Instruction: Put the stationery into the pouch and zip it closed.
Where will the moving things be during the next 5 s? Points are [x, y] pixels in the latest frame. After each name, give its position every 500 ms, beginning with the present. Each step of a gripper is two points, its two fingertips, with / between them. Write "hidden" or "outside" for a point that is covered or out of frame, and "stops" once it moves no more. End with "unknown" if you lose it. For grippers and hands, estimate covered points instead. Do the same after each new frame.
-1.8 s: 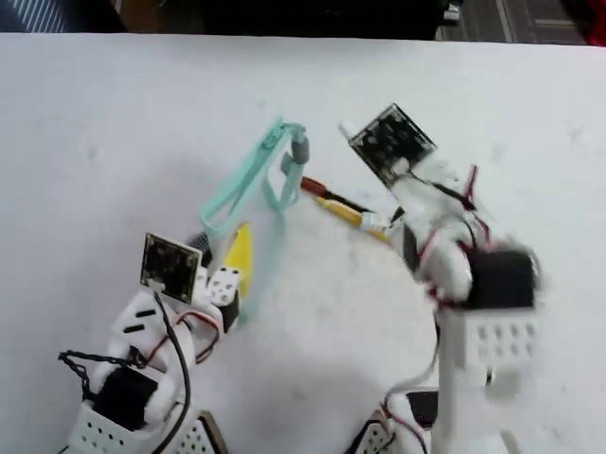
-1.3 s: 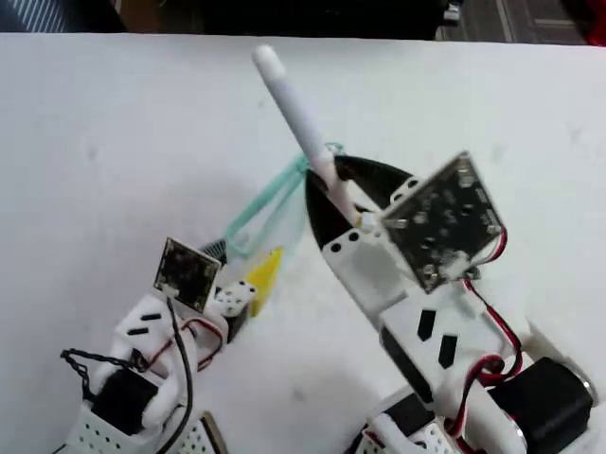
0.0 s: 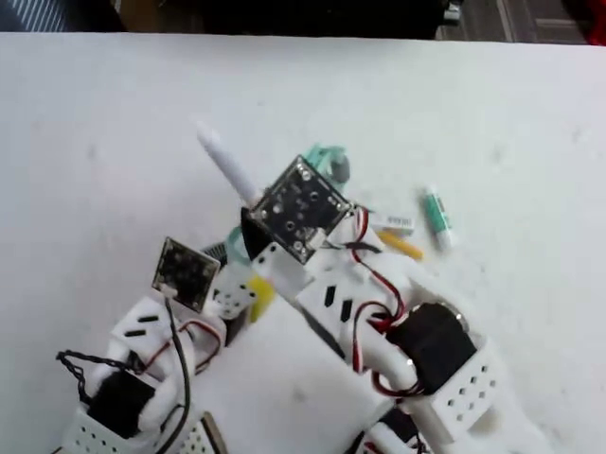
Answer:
translucent pouch with teal trim: [282, 227] [282, 227] [249, 218] [210, 210] [172, 203] [159, 201] [219, 211] [265, 220] [291, 234] [295, 233] [298, 239]
red and black pen: [343, 201] hidden [343, 201] hidden hidden hidden [356, 131] [374, 105] [392, 153] [391, 169] [325, 131]
yellow pen: [368, 227] hidden [368, 227] [368, 227] [368, 227] [368, 227] [369, 235] [369, 239] [368, 239] [368, 239] hidden
eraser in printed sleeve: [388, 223] hidden [388, 223] hidden hidden [372, 258] [372, 258] [372, 258] [372, 258] [372, 258] hidden
left gripper: [282, 253]/[252, 236] [283, 253]/[252, 236] [238, 232]/[215, 223] [201, 220]/[179, 217] [169, 212]/[144, 213] [157, 208]/[131, 212] [212, 220]/[188, 217] [257, 232]/[235, 226] [282, 249]/[264, 242] [283, 249]/[267, 244] [297, 256]/[269, 242]
right gripper: [242, 207]/[262, 196] [271, 202]/[326, 152] [348, 145]/[406, 116] [341, 153]/[389, 132] [310, 179]/[348, 161] [307, 187]/[324, 177] [322, 117]/[333, 111] [338, 69]/[357, 60] [360, 123]/[384, 110] [373, 131]/[402, 126] [307, 79]/[336, 77]

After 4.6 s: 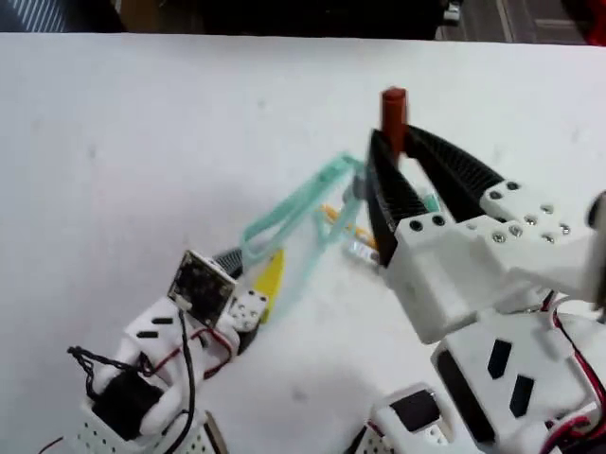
translucent pouch with teal trim: [295, 233] [298, 240] [296, 241] [287, 233] [287, 235] [288, 234] [281, 230] [247, 219] [240, 216] [235, 213] [235, 211]
red and black pen: [390, 170] [309, 121] [267, 153] [272, 170] [276, 228] hidden hidden hidden hidden hidden hidden
left gripper: [282, 248]/[267, 243] [300, 258]/[269, 241] [299, 259]/[268, 241] [292, 250]/[257, 235] [290, 250]/[256, 236] [288, 249]/[255, 236] [280, 244]/[248, 232] [244, 226]/[218, 219] [232, 223]/[210, 217] [228, 219]/[207, 214] [228, 216]/[207, 212]
right gripper: [375, 130]/[405, 126] [290, 66]/[319, 64] [234, 106]/[259, 101] [241, 125]/[267, 115] [245, 190]/[279, 160] [282, 183]/[337, 144] [333, 166]/[403, 129] [365, 214]/[421, 190] [350, 236]/[396, 210] [338, 232]/[373, 209] [337, 226]/[363, 205]

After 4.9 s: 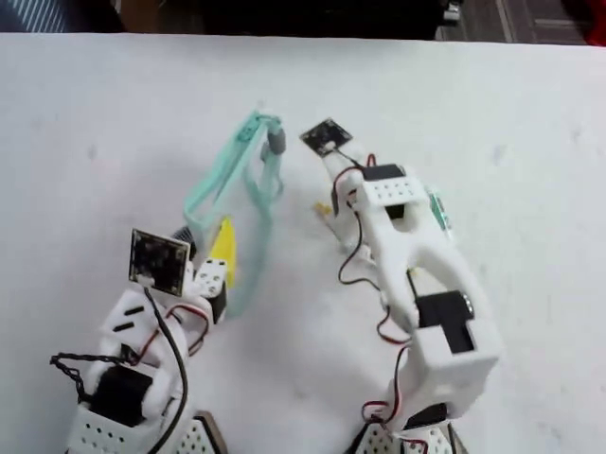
translucent pouch with teal trim: [235, 211] [235, 211] [274, 220] [284, 222] [270, 218] stops
yellow pen: [368, 239] [367, 239] [381, 235] [386, 234] [386, 234] [380, 225] [347, 182] [314, 139] [271, 118] [223, 128] hidden
left gripper: [228, 216]/[207, 212] [228, 216]/[207, 212] [270, 235]/[241, 223] [283, 239]/[250, 226] [269, 233]/[237, 223] [269, 234]/[236, 224] [276, 238]/[238, 225] [282, 241]/[240, 226] stops
right gripper: [336, 227]/[365, 205] [339, 221]/[359, 206] [361, 211]/[376, 204] [370, 207]/[383, 203] [370, 207]/[383, 203] [364, 200]/[377, 195] [330, 165]/[348, 156] [297, 129]/[320, 116] [252, 110]/[276, 96] [207, 124]/[230, 109] [233, 170]/[272, 136]

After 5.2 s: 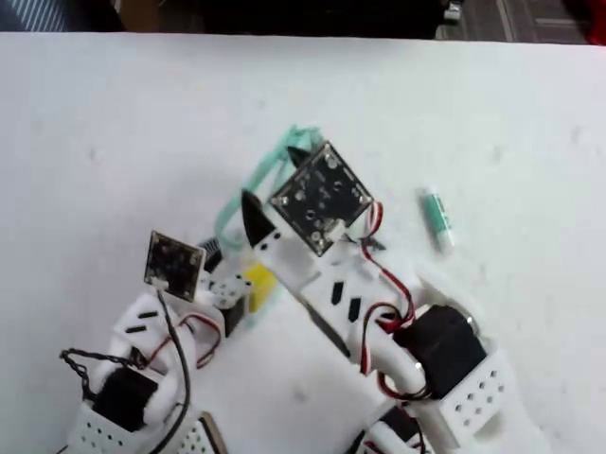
eraser in printed sleeve: hidden hidden [369, 260] hidden hidden hidden hidden hidden [379, 255] [378, 250] [377, 248]
right gripper: [243, 189]/[289, 147] [324, 175]/[367, 143] [355, 226]/[392, 205] [351, 251]/[385, 230] [343, 265]/[375, 242] [347, 266]/[376, 246] [351, 268]/[378, 251] [358, 266]/[381, 252] [368, 254]/[386, 248] [364, 242]/[384, 237] [362, 236]/[382, 232]

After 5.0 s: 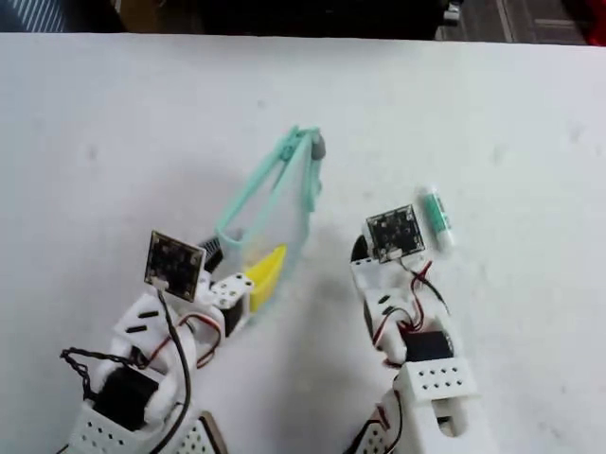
eraser in printed sleeve: [377, 248] [383, 246] [384, 246] [386, 244] [387, 242] [376, 232] [318, 191] [268, 159] [256, 165] [256, 170] hidden
left gripper: [286, 245]/[241, 226] [291, 253]/[245, 230] stops
right gripper: [362, 236]/[382, 232] [368, 234]/[387, 230] [371, 234]/[390, 230] [372, 232]/[391, 228] [373, 230]/[392, 226] [361, 220]/[381, 215] [297, 179]/[321, 168] [244, 148]/[271, 133] [234, 157]/[258, 144] [234, 165]/[261, 148] [242, 174]/[282, 147]

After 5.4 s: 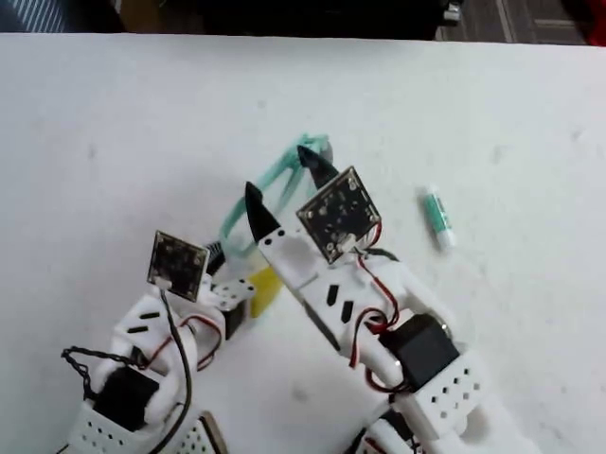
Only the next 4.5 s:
green and white glue stick: [438, 218] [438, 218] hidden hidden hidden hidden hidden [429, 222] [429, 215] [437, 199]
right gripper: [248, 182]/[298, 146] [314, 157]/[368, 132] [411, 160]/[466, 151] [426, 204]/[471, 193] [425, 219]/[460, 207] [424, 217]/[455, 207] [417, 208]/[443, 200] [415, 202]/[433, 196] [415, 195]/[433, 190] [422, 179]/[439, 174]

